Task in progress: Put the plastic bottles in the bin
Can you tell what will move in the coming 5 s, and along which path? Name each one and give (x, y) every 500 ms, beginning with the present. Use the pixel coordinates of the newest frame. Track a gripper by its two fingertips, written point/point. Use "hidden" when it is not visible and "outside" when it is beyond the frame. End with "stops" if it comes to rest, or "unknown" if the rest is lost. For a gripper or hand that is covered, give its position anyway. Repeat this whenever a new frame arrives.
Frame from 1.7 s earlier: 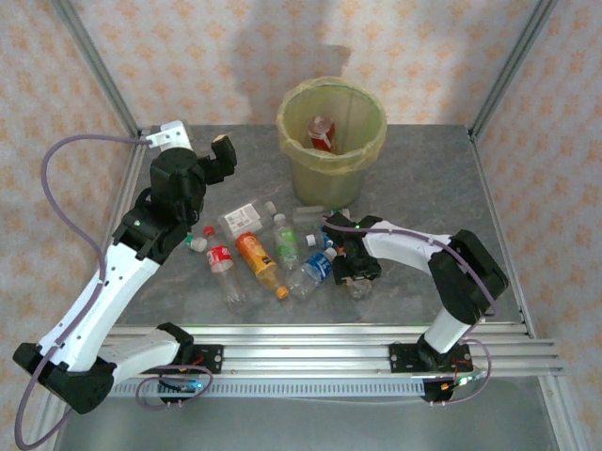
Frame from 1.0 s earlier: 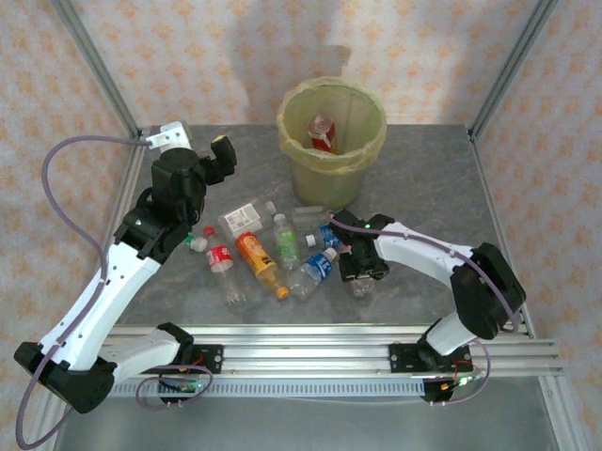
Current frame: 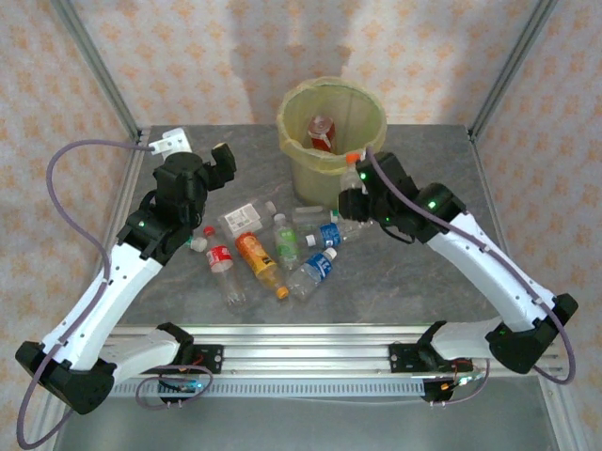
clear bottle with orange cap: (355, 192) (342, 155) (329, 118) (327, 128) (330, 144) (332, 153) (334, 158) stops
robot's left gripper: (179, 160)/(218, 147) (171, 166)/(210, 151) (167, 169)/(206, 154) (162, 174)/(202, 158) (158, 178)/(198, 161) (144, 196)/(180, 174) (146, 221)/(175, 195) (153, 233)/(176, 206) (157, 238)/(178, 212) (161, 240)/(181, 215) (165, 240)/(181, 220)
robot's right gripper: (346, 202)/(364, 200) (338, 125)/(356, 126) (322, 112)/(339, 111) (323, 131)/(338, 129) (321, 140)/(346, 138) (318, 137)/(348, 134) (322, 118)/(357, 116) (338, 123)/(377, 123) (363, 148)/(403, 152) (370, 166)/(408, 172) (371, 177)/(408, 183)

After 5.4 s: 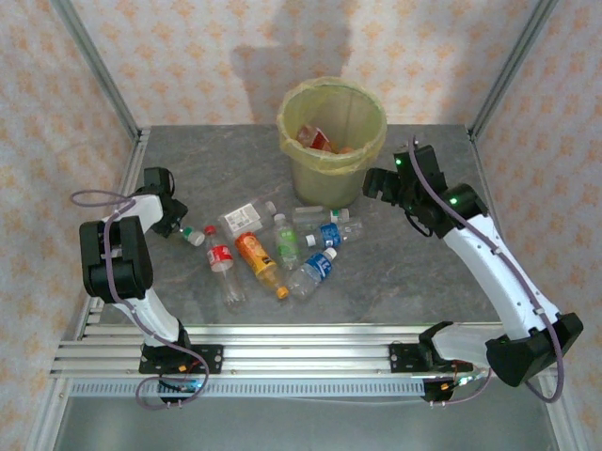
clear bottle with green neck band and white cap: (175, 225) (182, 195) (197, 159) (233, 116) (303, 91) (338, 101) (339, 112) (332, 118) (330, 124) (335, 131) (336, 133)
robot's left gripper: (167, 228)/(176, 216) (164, 194)/(175, 182) (179, 161)/(193, 151) (222, 96)/(239, 87) (296, 70)/(314, 66) (338, 86)/(355, 88) (337, 91)/(353, 96) (327, 91)/(344, 97) (317, 102)/(338, 108) (312, 95)/(344, 103) (296, 62)/(334, 68)
robot's right gripper: (374, 180)/(412, 189) (375, 204)/(410, 215) (379, 219)/(412, 233) (382, 228)/(414, 243) (384, 227)/(416, 243) (384, 227)/(416, 244) (383, 227)/(415, 243) (383, 227)/(414, 244) (380, 228)/(411, 244) (379, 228)/(411, 245) (362, 234)/(394, 250)

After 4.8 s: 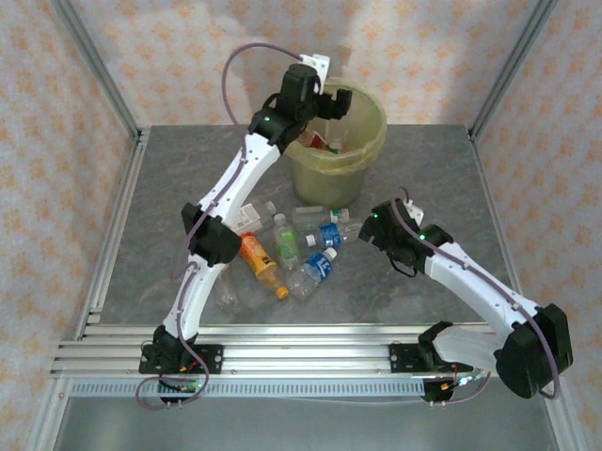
water bottle with blue label: (311, 273) (311, 273) (311, 273) (311, 273) (311, 273) (318, 275) (328, 276) (336, 275) (343, 236) (353, 155) (349, 106)
robot's left gripper: (307, 83)/(342, 91) (272, 60)/(314, 64) (218, 108)/(262, 109) (175, 160)/(216, 148) (161, 199)/(199, 184) (161, 204)/(200, 189) (162, 205)/(200, 189) stops
robot's right gripper: (371, 230)/(402, 247) (353, 239)/(385, 255) (339, 247)/(370, 262) (325, 253)/(357, 267) (300, 261)/(333, 272) (304, 265)/(333, 275) (320, 273)/(346, 283) (326, 275)/(345, 282) (329, 240)/(350, 245) (341, 148)/(363, 153) (334, 100)/(355, 104)

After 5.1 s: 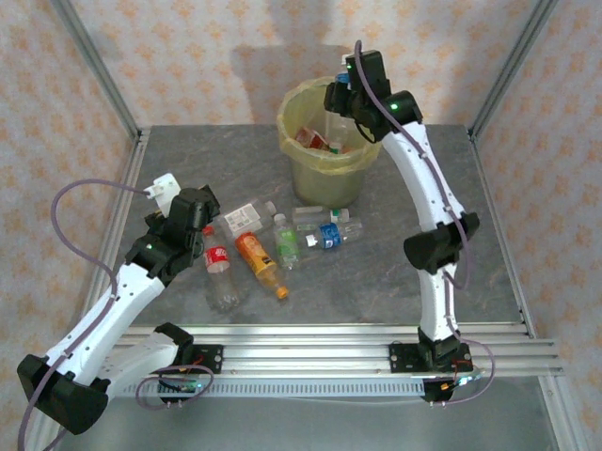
water bottle with blue label: (347, 98) (342, 119) (341, 146) stops
cola bottle with red cap: (220, 268) (220, 268) (220, 268) (220, 268) (220, 268) (220, 268) (220, 268) (220, 268) (216, 269) (207, 266) (208, 233)
robot's left gripper: (163, 209)/(199, 191) (161, 208)/(198, 191) (160, 211)/(197, 193) (164, 216)/(202, 201) (184, 237)/(220, 225) (192, 260)/(227, 248) (192, 267)/(227, 256) (198, 277)/(232, 266) (200, 279)/(230, 268) (203, 278)/(220, 270) (189, 251)/(206, 242)
robot's right gripper: (333, 96)/(353, 100) (331, 123)/(349, 125) (326, 130)/(354, 132) (324, 116)/(357, 119) (347, 102)/(385, 110) (380, 175)/(415, 189) (391, 199)/(425, 216) (391, 200)/(425, 217) stops

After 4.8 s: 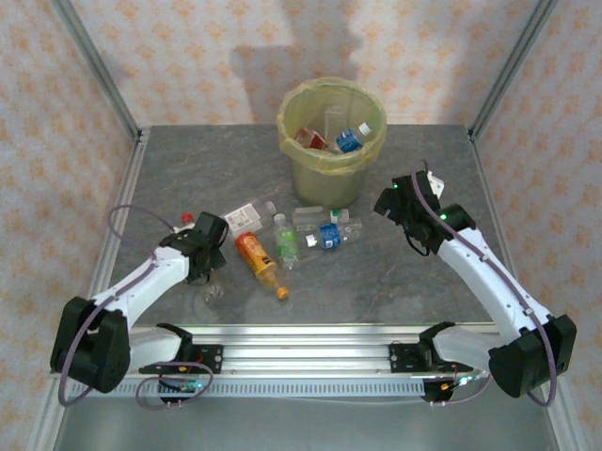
cola bottle with red cap: (201, 260) (218, 193) (235, 125) (291, 69) (321, 82) (328, 100) (327, 123) (325, 138) (326, 139) (329, 145) (329, 145)
robot's left gripper: (195, 268)/(212, 260) (187, 218)/(204, 208) (219, 138)/(237, 130) (282, 65)/(303, 66) (313, 80)/(333, 88) (315, 93)/(336, 104) (309, 95)/(337, 111) (294, 91)/(324, 105) (293, 86)/(324, 99) (305, 103)/(333, 119) (293, 91)/(324, 105)
robot's right gripper: (388, 202)/(421, 219) (388, 203)/(420, 220) (386, 218)/(416, 236) (381, 220)/(411, 239) (380, 220)/(409, 240) (380, 221)/(409, 241) (380, 221)/(409, 241) (379, 221)/(408, 241) (378, 222)/(407, 241) (376, 223)/(406, 242) (365, 223)/(393, 243)

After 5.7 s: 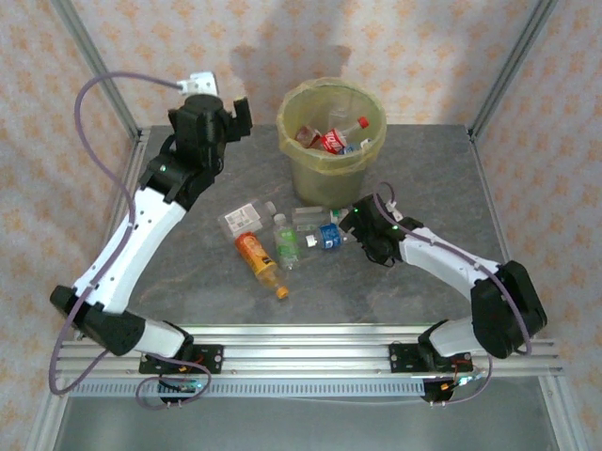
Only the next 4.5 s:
second water bottle with blue label: (336, 235) (335, 235) (336, 237) (345, 244) (355, 241) (374, 212) (382, 177) (351, 121) (328, 114) (319, 122)
robot's left gripper: (190, 107)/(235, 100) (168, 161)/(209, 146) (174, 183)/(212, 170) (174, 192)/(212, 179) (173, 193)/(211, 180) (167, 195)/(205, 180) (168, 195)/(206, 179) (172, 196)/(209, 181) stops
robot's right gripper: (350, 225)/(374, 247) (338, 226)/(363, 247) (334, 224)/(358, 244) (340, 231)/(360, 247) (347, 236)/(361, 247) (370, 231)/(385, 240) (383, 155)/(402, 164) (346, 102)/(365, 109) (321, 94)/(337, 101) (308, 108)/(332, 120)

